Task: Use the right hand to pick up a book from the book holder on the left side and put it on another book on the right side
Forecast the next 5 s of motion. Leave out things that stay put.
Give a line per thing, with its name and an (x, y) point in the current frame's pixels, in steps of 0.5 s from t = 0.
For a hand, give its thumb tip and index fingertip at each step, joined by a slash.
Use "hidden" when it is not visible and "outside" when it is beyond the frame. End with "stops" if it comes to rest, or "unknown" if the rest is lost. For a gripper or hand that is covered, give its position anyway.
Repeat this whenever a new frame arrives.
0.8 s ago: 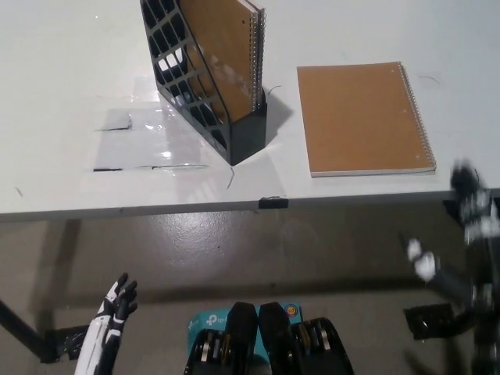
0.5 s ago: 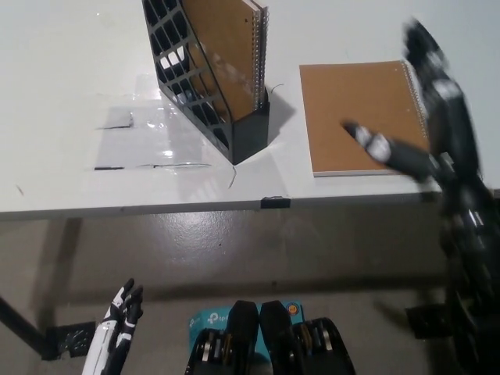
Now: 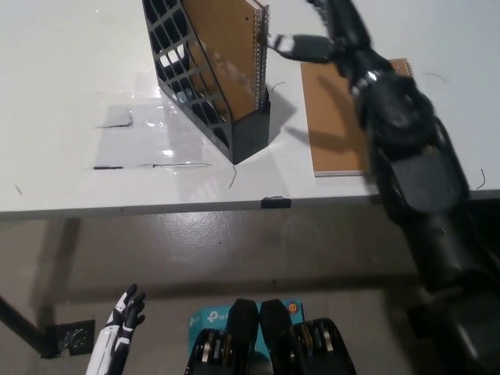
brown spiral notebook: (219, 45) (219, 45) (219, 45) (224, 38) (220, 16) (237, 1) (285, 19) (342, 42) (391, 29) (372, 31) (368, 79)
left hand: (134, 309)/(135, 285) (141, 307)/(144, 281) (143, 307)/(145, 278) (141, 302)/(144, 274) (141, 300)/(144, 272) (141, 301)/(145, 273) (141, 303)/(146, 276) (141, 306)/(146, 280) (141, 308)/(146, 282) (139, 307)/(144, 280) (137, 306)/(141, 278)
right hand: (259, 37)/(315, 0) (211, 52)/(259, 0) (213, 62)/(261, 11) (237, 30)/(275, 3) (253, 7)/(284, 0) (288, 0)/(314, 0) (340, 0)/(359, 0) (396, 0)/(405, 0) (449, 0)/(445, 0) (430, 0)/(429, 0) (412, 29)/(413, 36)

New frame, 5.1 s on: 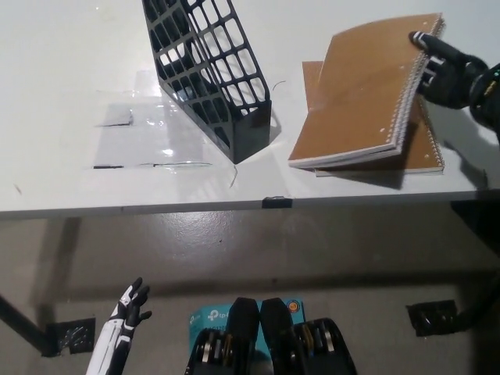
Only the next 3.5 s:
brown spiral notebook: (370, 91) (380, 83) (371, 95) (351, 115) (349, 118) stops
left hand: (136, 305)/(141, 278) (132, 304)/(138, 276) (130, 302)/(138, 275) (127, 299)/(135, 273) (126, 296)/(134, 270) (127, 286)/(134, 259) (131, 258)/(139, 231) (132, 245)/(141, 218)
right hand: (410, 36)/(411, 45) (429, 29)/(428, 37) (422, 42)/(423, 43) (413, 54)/(426, 42) (398, 20)/(428, 16) (380, 20)/(424, 0) (378, 154)/(413, 84) (365, 241)/(401, 152)

